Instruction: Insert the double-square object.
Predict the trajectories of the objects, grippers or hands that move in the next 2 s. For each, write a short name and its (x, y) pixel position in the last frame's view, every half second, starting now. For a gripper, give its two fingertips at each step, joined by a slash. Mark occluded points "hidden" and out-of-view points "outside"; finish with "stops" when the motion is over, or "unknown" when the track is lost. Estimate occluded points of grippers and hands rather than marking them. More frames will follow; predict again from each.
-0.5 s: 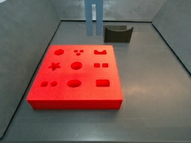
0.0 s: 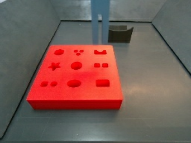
blue two-pronged double-square peg: (100, 11) (109, 27) (105, 38) (101, 38) (101, 49)
robot gripper: outside (98, 13)/(121, 12) (95, 27)/(116, 26) (91, 26)/(112, 26) (92, 38)/(111, 38)

